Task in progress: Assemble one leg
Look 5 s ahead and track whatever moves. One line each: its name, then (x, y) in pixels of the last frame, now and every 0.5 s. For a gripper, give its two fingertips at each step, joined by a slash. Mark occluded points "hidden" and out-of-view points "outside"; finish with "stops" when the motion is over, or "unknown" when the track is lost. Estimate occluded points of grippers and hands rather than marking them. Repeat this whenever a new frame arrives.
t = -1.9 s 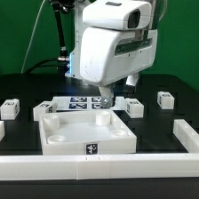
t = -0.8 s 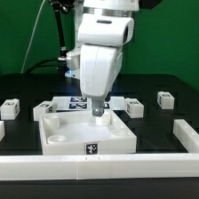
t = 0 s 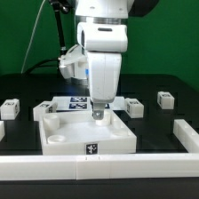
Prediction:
white square tabletop: (86, 132) (86, 132) (86, 132) (86, 132) (86, 133) (85, 135) (98, 134) (125, 136) (140, 140) stops
gripper: (97, 117)/(93, 105) (94, 118)/(89, 106) (93, 119)/(87, 107) (89, 127)/(84, 115) (88, 126)/(85, 118) (87, 122)/(86, 121) (95, 122)/(94, 121) (130, 124)/(130, 123) (142, 128)/(142, 126) (144, 130)/(141, 124) (145, 134)/(139, 121)

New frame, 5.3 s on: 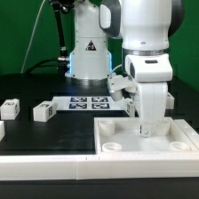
gripper: (145, 134)/(139, 121) (157, 107)/(153, 97) (154, 106)/(159, 97) (153, 101)/(173, 95) (157, 98)/(183, 96) (164, 97)/(189, 94) (160, 96)/(185, 95) (155, 98)/(179, 96) (151, 100)/(174, 99) (150, 99)/(172, 98) (154, 99)/(169, 98)

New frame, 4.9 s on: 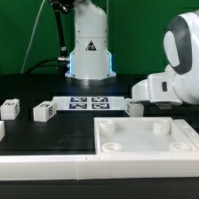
white table leg with tags: (164, 100) (163, 89) (163, 77) (163, 69) (165, 71) (164, 71) (164, 76) (166, 79) (171, 90) (176, 101) (181, 112)
gripper: (154, 99)/(169, 98) (156, 99)/(166, 98) (158, 75)/(168, 75) (159, 69)/(169, 69) (156, 68)/(167, 68) (156, 72)/(167, 71) (156, 75)/(169, 73) (155, 77)/(167, 76) (166, 95)/(180, 93) (167, 98)/(180, 96) (170, 112)/(184, 110)

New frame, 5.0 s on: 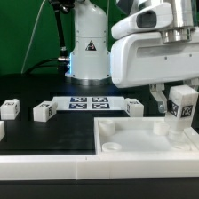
white table leg with tags: (181, 112) (184, 122) (185, 127) (186, 127) (186, 127) (186, 127) (186, 127) (186, 127) (185, 127) (184, 127) (183, 127)
gripper: (170, 112)/(184, 110) (174, 121)/(189, 118) (175, 127)/(190, 124) (167, 129)/(197, 123) (166, 129)/(197, 123) (167, 120)/outside (170, 117)/outside (171, 118)/outside (181, 116)/(196, 112) (176, 114)/(195, 114) (176, 112)/(193, 116)

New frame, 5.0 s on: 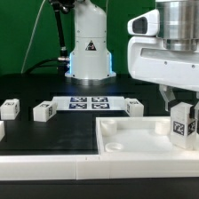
gripper: (176, 112)/(193, 116) (178, 111)/(190, 117) (171, 110)/outside (167, 114)/outside (167, 118)/outside (171, 119)/outside (178, 118)/(195, 115) (176, 116)/(195, 118) (177, 114)/(190, 120) (181, 114)/(188, 120) (179, 113)/(191, 123)

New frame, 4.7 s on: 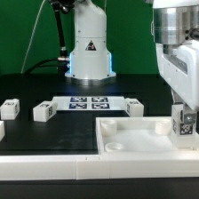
gripper: (182, 114)/(188, 120) (175, 111)/(196, 125) (170, 113)/outside (165, 117)/outside (167, 120)/outside (174, 119)/(193, 119) (176, 118)/(192, 121) (178, 117)/(188, 123) (181, 117)/(186, 124) (179, 113)/(194, 128) (169, 114)/outside

